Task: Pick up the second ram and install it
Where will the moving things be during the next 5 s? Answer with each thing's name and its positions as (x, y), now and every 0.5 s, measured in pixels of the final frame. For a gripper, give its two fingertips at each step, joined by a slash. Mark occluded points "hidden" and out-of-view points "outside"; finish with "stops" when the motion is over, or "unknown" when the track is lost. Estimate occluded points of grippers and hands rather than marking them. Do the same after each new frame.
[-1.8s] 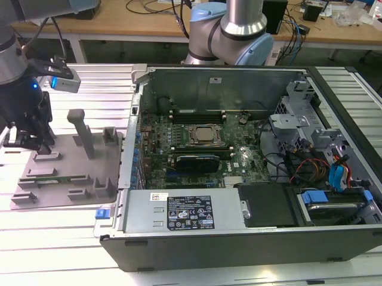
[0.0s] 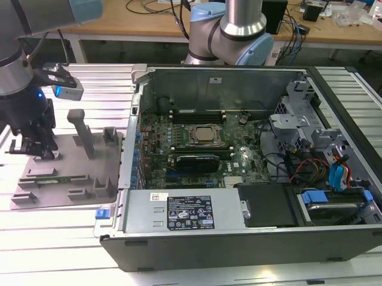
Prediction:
gripper: (45, 153)/(42, 161) (45, 155)/(43, 162) (46, 156)/(44, 163) (47, 158)/(45, 165) (48, 159)/(45, 167) (48, 162)/(46, 169) (46, 171)/(43, 178) (47, 179)/(45, 186) (48, 182)/(46, 189) (48, 182)/(46, 189) (47, 185)/(47, 186)

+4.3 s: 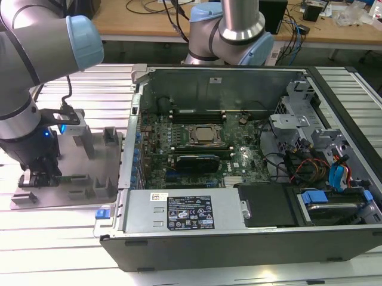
green RAM stick: (54, 180) (54, 180) (54, 179) (54, 179) (54, 179) (52, 176) (51, 174) (49, 171) (46, 167) (42, 163) (39, 158)
gripper: (48, 182)/(46, 189) (47, 185)/(47, 186) (47, 186)/(47, 186) (47, 186)/(47, 186) (47, 184)/(46, 185) (45, 182)/(45, 182) (43, 179)/(43, 179) (41, 176)/(41, 176) (39, 172)/(39, 172) (36, 167)/(36, 168) (33, 163)/(33, 163)

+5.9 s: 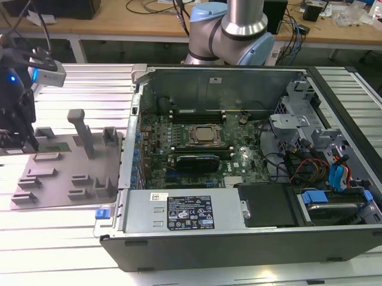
green RAM stick: (33, 149) (30, 143) (25, 135) (20, 127) (15, 120) (12, 115) (11, 112) (31, 113) (51, 113) (71, 114) (92, 114)
gripper: (26, 151)/(26, 152) (21, 144)/(21, 144) (17, 137)/(17, 137) (12, 128)/(12, 129) (8, 122)/(8, 122) (2, 112)/(1, 112) (3, 111)/(3, 112) (25, 112)/(25, 112) (46, 113)/(46, 113) (73, 113)/(72, 114) (94, 114)/(94, 114)

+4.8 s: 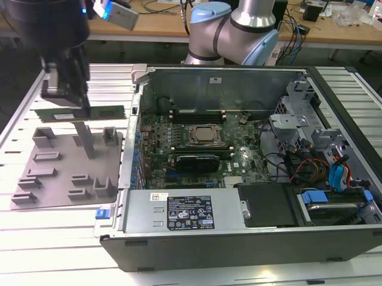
green RAM stick: (81, 114) (108, 114) (133, 115) (156, 115) (169, 115) (177, 115) (184, 116) (196, 118) (208, 120) (218, 122) (218, 122)
gripper: (83, 114)/(83, 114) (111, 114)/(111, 115) (132, 115)/(132, 115) (157, 115)/(157, 115) (169, 115)/(169, 116) (177, 115)/(177, 115) (183, 115)/(183, 116) (197, 119)/(197, 119) (212, 122)/(212, 123) (218, 124)/(218, 124) (218, 124)/(218, 124)

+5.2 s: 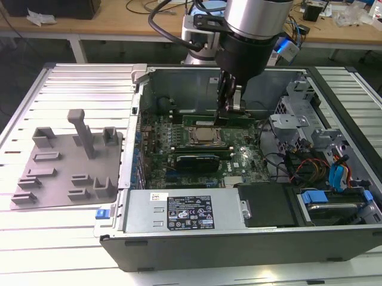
green RAM stick: (218, 122) (217, 117) (216, 117) (215, 121) (215, 125) (214, 127) (213, 130) (213, 132) (213, 133) (212, 135) (211, 137)
gripper: (218, 124)/(218, 124) (217, 118)/(217, 119) (216, 119)/(216, 119) (216, 123)/(216, 123) (215, 126)/(215, 127) (215, 129)/(215, 130) (214, 133)/(214, 133) (213, 135)/(213, 136) (213, 135)/(213, 135) (212, 137)/(212, 138) (212, 140)/(212, 140)

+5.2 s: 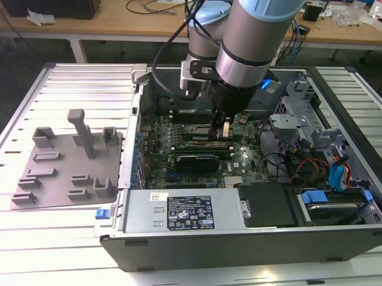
green RAM stick: (211, 138) (211, 139) (209, 141) (207, 143) (204, 144) stops
gripper: (211, 141)/(212, 141) (211, 143)/(211, 143) (209, 143)/(209, 143) (203, 144)/(203, 144) (202, 147)/(202, 147) (202, 149)/(202, 149) stops

